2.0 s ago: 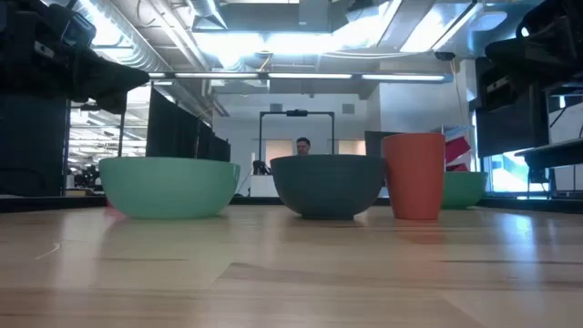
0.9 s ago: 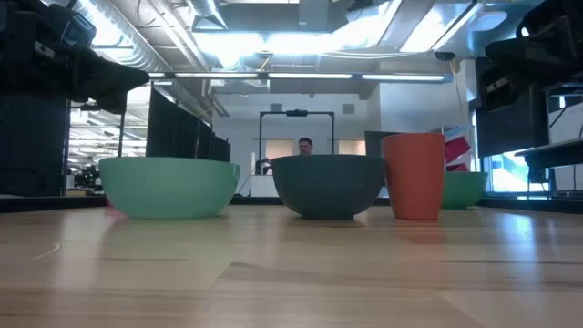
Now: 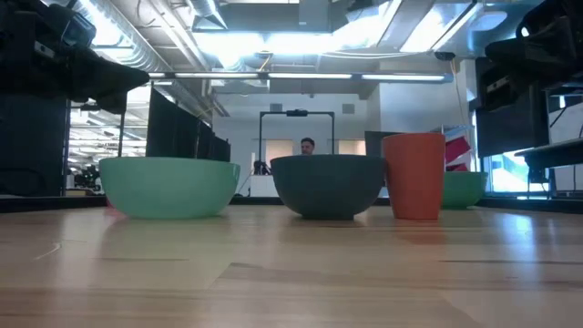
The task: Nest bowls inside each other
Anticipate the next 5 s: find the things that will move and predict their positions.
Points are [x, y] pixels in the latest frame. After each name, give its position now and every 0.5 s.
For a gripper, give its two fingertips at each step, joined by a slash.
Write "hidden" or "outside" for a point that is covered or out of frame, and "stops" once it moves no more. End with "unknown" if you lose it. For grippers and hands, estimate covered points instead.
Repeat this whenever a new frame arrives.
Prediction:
robot's left gripper: [146, 79]/[146, 79] [146, 79]/[146, 79] [146, 79]/[146, 79] [148, 73]/[148, 73] [151, 49]/[151, 49] outside outside outside outside outside outside
robot's right gripper: [487, 53]/[486, 53] [487, 53]/[486, 53] [487, 53]/[486, 53] [486, 53]/[486, 53] [486, 53]/[486, 53] [484, 54]/[483, 54] [463, 70]/[463, 70] stops

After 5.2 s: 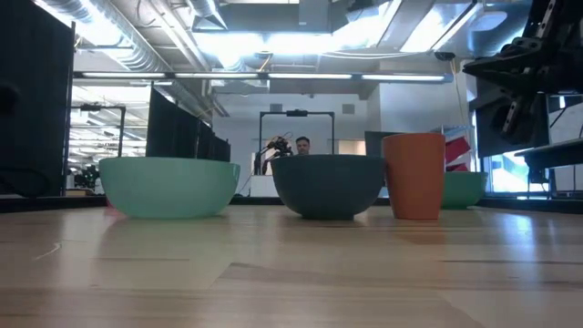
white bowl: hidden hidden [94, 69] [165, 129] [170, 166] [167, 175] stops
robot's left gripper: outside outside [125, 84]/[125, 84] [178, 138]/[178, 138] [180, 168]/[180, 168] [179, 177]/[177, 176] [195, 155]/[192, 152] [238, 88]/[236, 83] [224, 44]/[223, 37] [203, 20]/[202, 12] [188, 17]/[187, 9]
robot's right gripper: [463, 73]/[463, 73] [462, 73]/[462, 74] [463, 76]/[463, 76] [463, 76]/[463, 76] [464, 75]/[464, 75] [466, 73]/[466, 73] [466, 72]/[466, 72] [450, 29]/[450, 29] [432, 81]/[432, 81] [420, 131]/[429, 133] [421, 168]/[432, 169]

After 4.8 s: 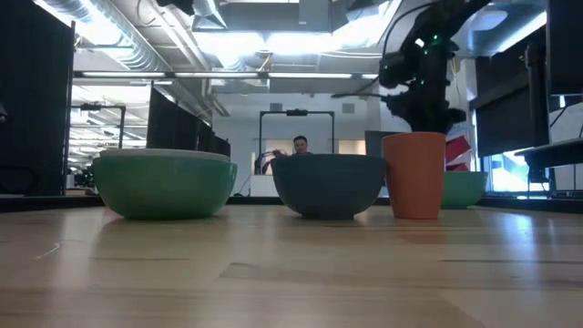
teal green bowl: [454, 190] [422, 168] [383, 141] [344, 115] [274, 89] [212, 87] [193, 103] [180, 119] [167, 136] [161, 147] [162, 154]
robot's left gripper: [191, 15]/[190, 7] [188, 17]/[187, 9] [189, 18]/[187, 11] [176, 18]/[173, 11] [158, 3]/outside outside stops
robot's right gripper: [419, 156]/[430, 158] [431, 185]/[437, 185] [431, 192]/[431, 192] [339, 126]/[339, 126] [250, 74]/[250, 74] [188, 51]/[188, 51] [159, 64]/[159, 64] [151, 71]/[155, 75] [143, 63]/[160, 81] [142, 88]/[159, 105] [172, 97]/[187, 108]

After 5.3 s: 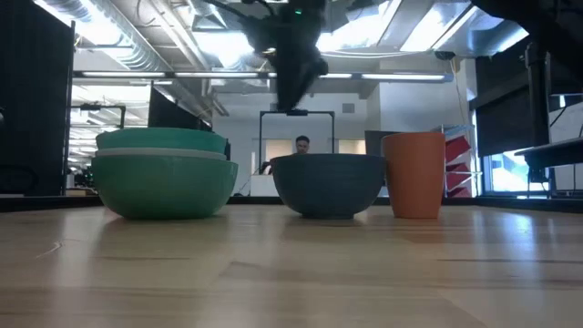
dark blue-grey bowl: [328, 186] [328, 186] [328, 186] [317, 175] [293, 145] [225, 70] [180, 105] [172, 120] [166, 142] stops
robot's left gripper: outside outside outside outside outside outside outside outside outside outside [151, 66]/[151, 64]
robot's right gripper: [280, 111]/[287, 113] [328, 142]/[327, 144] [338, 168]/[338, 170] [327, 178]/[328, 178] [302, 150]/[302, 150] [239, 81]/[239, 81] [209, 111]/[209, 111] [208, 133]/[208, 133] [198, 131]/[203, 135] [199, 84]/[207, 96] outside

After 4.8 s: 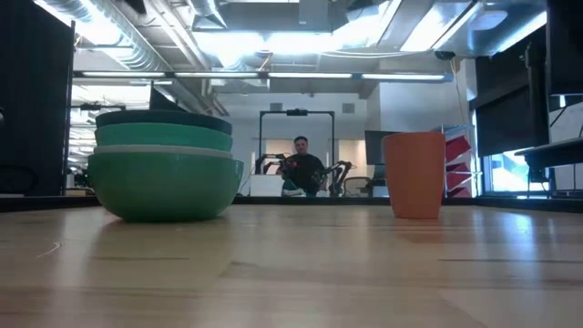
small pink bowl: hidden hidden hidden hidden hidden hidden [173, 99] [166, 107] [156, 118] [148, 126] hidden
robot's left gripper: [144, 17]/[140, 9] [152, 114]/[155, 114] [143, 150]/[148, 152] [146, 174]/[149, 176] [143, 193]/[146, 195] [156, 176]/[156, 176] [169, 102]/[169, 102] [166, 68]/[166, 68] [145, 97]/[145, 97] [134, 121]/[131, 120] [137, 127]/[127, 123]

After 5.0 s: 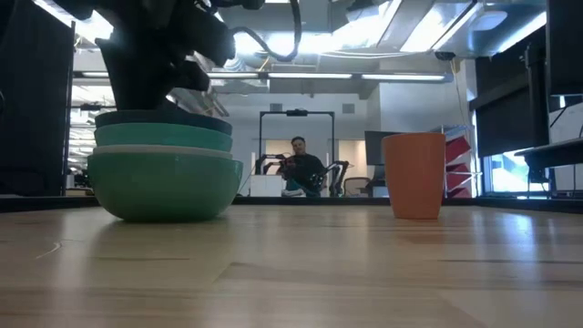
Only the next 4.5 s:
large light green bowl: [166, 188] [166, 188] [166, 188] [166, 188] [166, 188] [166, 188] [204, 188] [254, 189] [261, 189] [267, 189]
white bowl: [163, 178] [163, 178] [163, 178] [163, 178] [163, 178] [166, 178] [210, 178] [260, 179] [266, 179] [272, 179]
teal green bowl: [164, 157] [164, 157] [164, 157] [164, 157] [164, 157] [167, 157] [210, 157] [260, 157] [266, 157] [272, 157]
dark blue-grey bowl: [164, 145] [164, 145] [164, 145] [164, 145] [164, 145] [168, 145] [211, 145] [261, 145] [267, 145] [272, 145]
robot's left gripper: [137, 127]/[127, 123] [142, 104]/[133, 100] [116, 104]/[112, 101] [78, 146]/[77, 145] [65, 179]/[56, 178] [93, 188]/[85, 187] [131, 194]/[124, 193] [180, 190]/[174, 190] [199, 184]/[194, 183] [186, 116]/[183, 113]

